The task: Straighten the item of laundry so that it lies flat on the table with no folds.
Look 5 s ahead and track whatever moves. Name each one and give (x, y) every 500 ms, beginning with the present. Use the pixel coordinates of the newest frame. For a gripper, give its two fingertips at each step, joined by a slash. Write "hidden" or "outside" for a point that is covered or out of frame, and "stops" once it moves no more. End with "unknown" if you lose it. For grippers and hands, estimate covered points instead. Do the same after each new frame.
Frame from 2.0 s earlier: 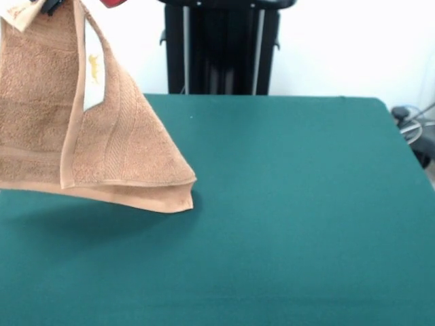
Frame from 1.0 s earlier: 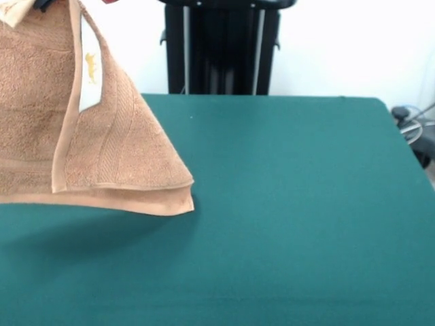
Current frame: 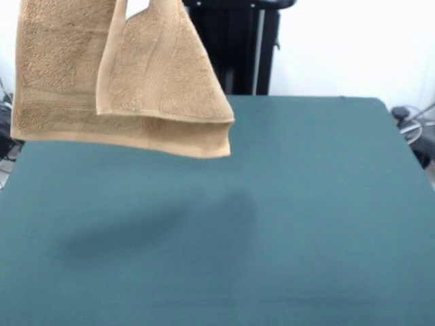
peach towel: (119, 60) (92, 82) (99, 79) (97, 92) (108, 99) (111, 112) (116, 118) (124, 131) (132, 134) (137, 131) (145, 127)
gripper: outside outside outside outside outside outside outside (107, 3)/(107, 3) (117, 6)/(117, 6) outside outside

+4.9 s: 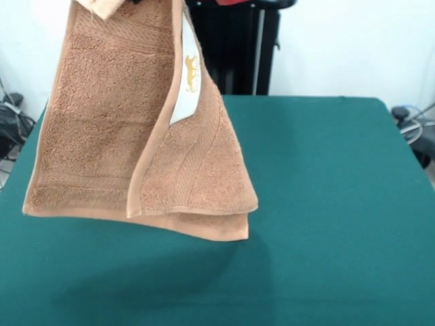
peach towel: (143, 128) (155, 126) (164, 125) (170, 124) (183, 125) (200, 137) (220, 146) (226, 153) (226, 160) (222, 167) (210, 174)
gripper: outside outside outside outside outside outside (230, 16)/(230, 16) (242, 25)/(242, 25) (244, 46)/(244, 46) (245, 57)/(245, 57) (227, 66)/(227, 66)

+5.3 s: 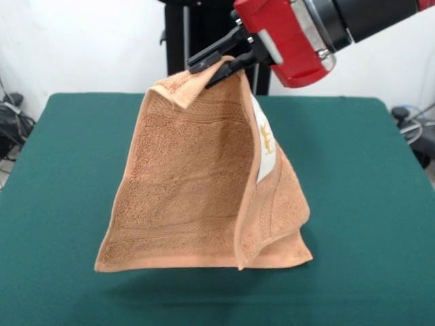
peach towel: (201, 180) (199, 177) (196, 168) (192, 161) (191, 166) (195, 168) (196, 169) (195, 172) (194, 175) (191, 176) (187, 177)
gripper: (201, 80)/(201, 80) (195, 81)/(195, 81) (190, 62)/(190, 62) (181, 51)/(181, 51) (178, 62)/(178, 62) (193, 71)/(193, 71) (195, 74)/(195, 74) (193, 81)/(193, 81) (188, 87)/(188, 87) (178, 86)/(178, 86) (170, 86)/(170, 86)

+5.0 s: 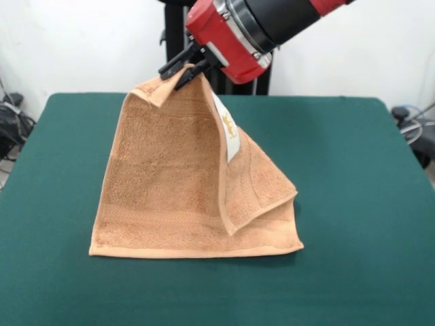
gripper: (170, 86)/(170, 86) (167, 87)/(167, 87) (165, 89)/(165, 89) (164, 91)/(164, 91) (159, 96)/(159, 96) (156, 95)/(156, 95) (149, 87)/(149, 87) (146, 81)/(146, 81) (148, 79)/(148, 79) (147, 76)/(147, 76) (150, 79)/(150, 79)

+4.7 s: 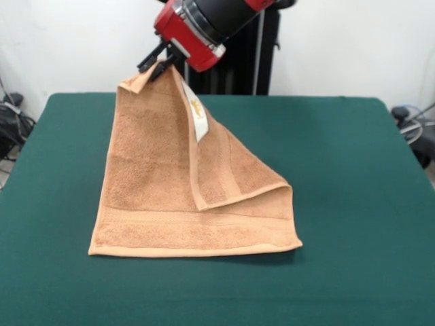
gripper: (147, 77)/(147, 77) (153, 80)/(153, 80) (153, 83)/(153, 83) (149, 82)/(149, 82) (146, 84)/(146, 84) (147, 91)/(147, 91) (153, 100)/(153, 100) (157, 102)/(157, 102) (156, 102)/(156, 102) (159, 104)/(159, 104) (160, 105)/(160, 105)

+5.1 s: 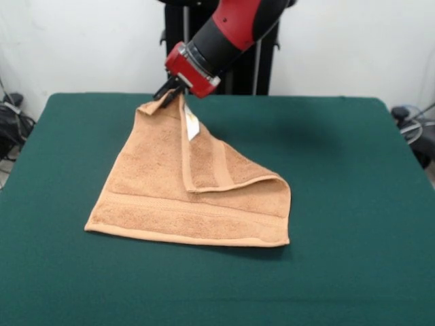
gripper: (160, 105)/(160, 105) (167, 111)/(151, 98) (169, 108)/(153, 94) (173, 110)/(158, 96) (185, 100)/(170, 86) (188, 86)/(172, 70) (188, 86)/(172, 69) (199, 92)/(183, 76) (203, 91)/(186, 74) (202, 90)/(186, 72) (206, 96)/(189, 78)

